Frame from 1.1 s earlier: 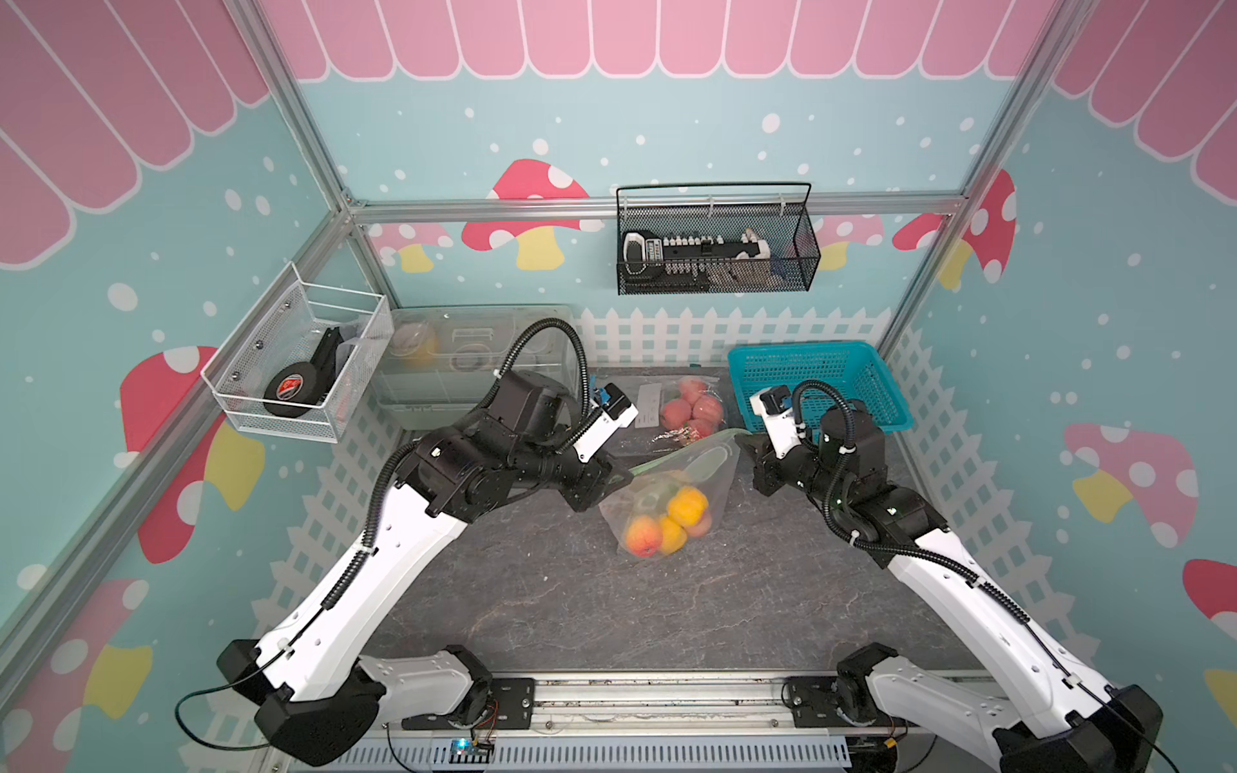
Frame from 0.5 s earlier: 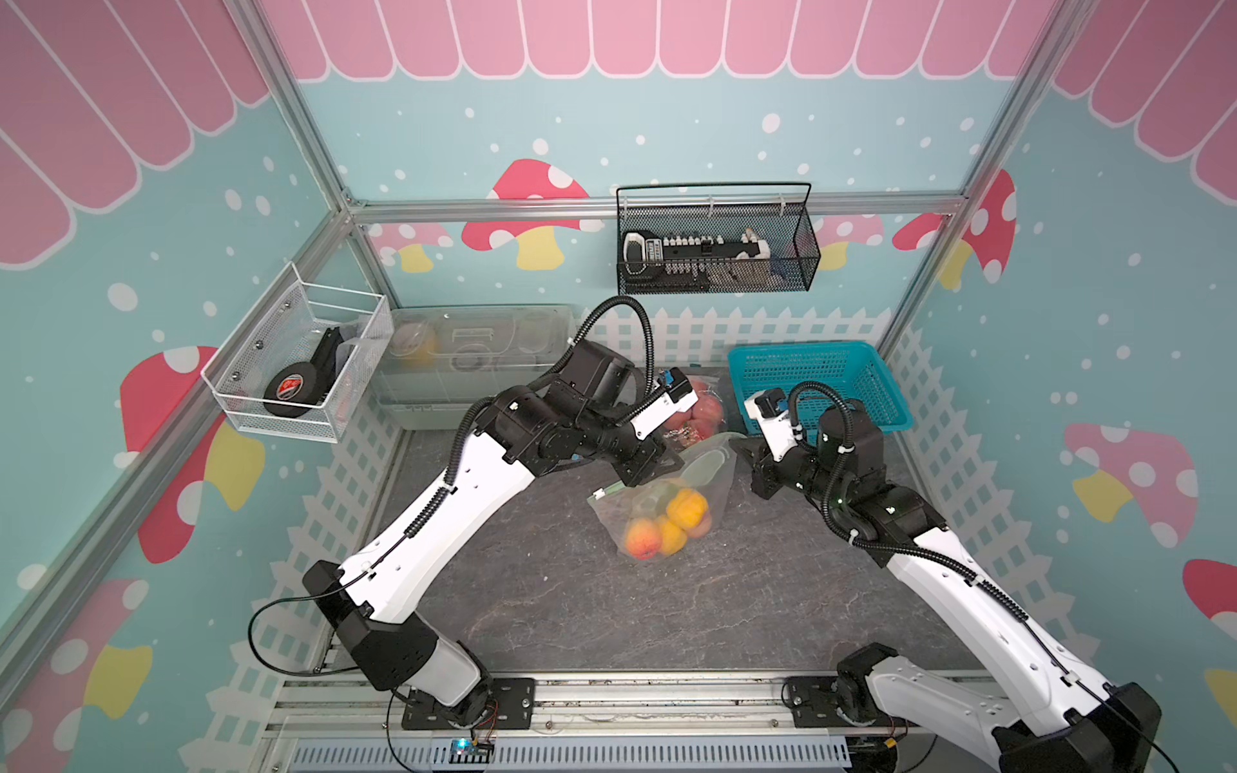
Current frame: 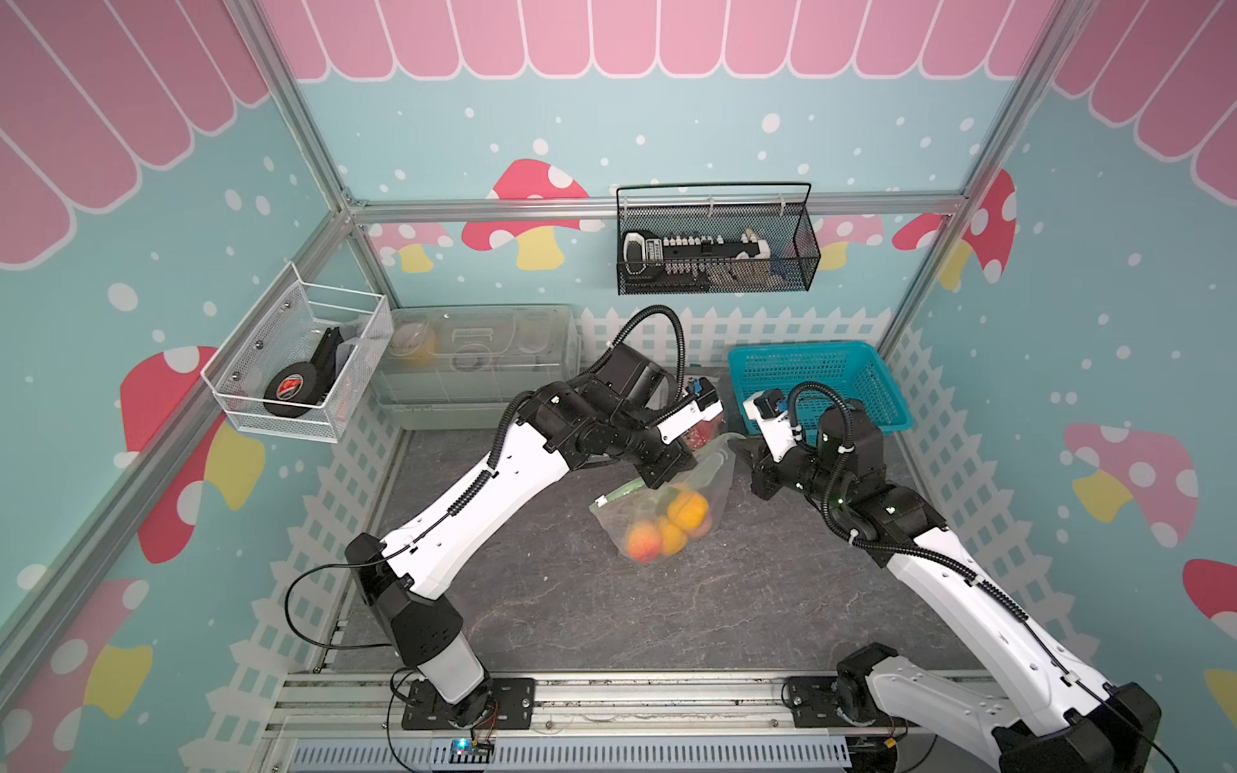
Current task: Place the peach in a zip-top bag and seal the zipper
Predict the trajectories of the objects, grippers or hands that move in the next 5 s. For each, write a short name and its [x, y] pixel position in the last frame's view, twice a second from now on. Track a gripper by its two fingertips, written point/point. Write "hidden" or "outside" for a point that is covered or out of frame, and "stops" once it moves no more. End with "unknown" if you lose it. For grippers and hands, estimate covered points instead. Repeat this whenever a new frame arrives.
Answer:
clear green-zipper bag with peaches: [667, 499] [671, 497] [715, 485] [746, 506] [727, 519] [698, 526] [666, 530] [654, 533] [648, 540] stops
robot's left gripper: [692, 464]/[693, 466] [694, 457]/[695, 458] [728, 437]/[729, 438] [772, 464]/[773, 465] [712, 478]/[713, 479] [644, 499]/[645, 499] [599, 504]/[600, 504] [583, 514]/[584, 514] [559, 513]/[595, 511] [517, 488]/[561, 482] [474, 472]/[518, 460]
robot's right gripper: [729, 443]/[730, 442] [723, 457]/[748, 436] [772, 449]/[815, 435] [800, 445]/[848, 438] [789, 448]/[836, 440] [781, 448]/[826, 439] [779, 449]/[823, 439] [777, 450]/[821, 440] [776, 450]/[820, 440] [784, 458]/[829, 452] [808, 463]/[854, 465]

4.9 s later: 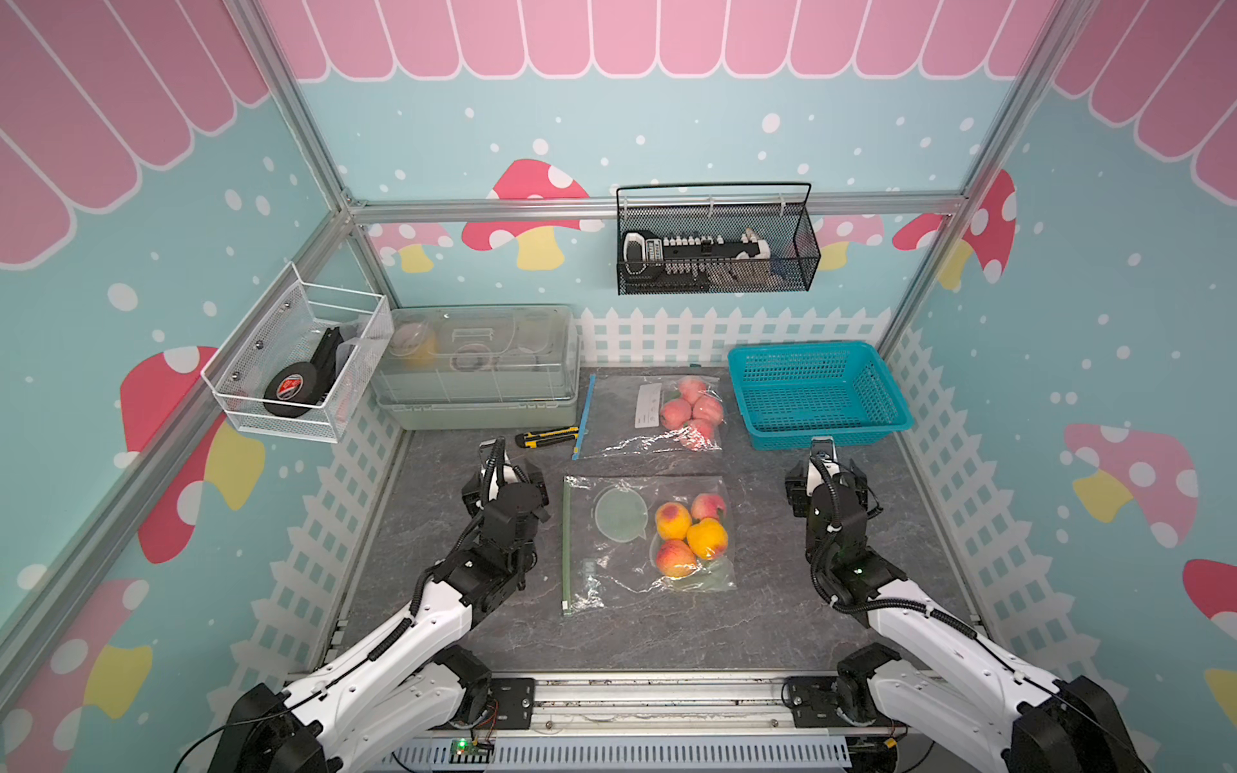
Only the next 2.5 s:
robot's left gripper: [483, 472]/[528, 461] [444, 473]/[488, 457] [450, 472]/[501, 461] [480, 463]/[528, 462] stops
robot's right gripper: [802, 463]/[847, 463] [827, 467]/[872, 472] [829, 470]/[873, 475] [810, 468]/[855, 470] stops

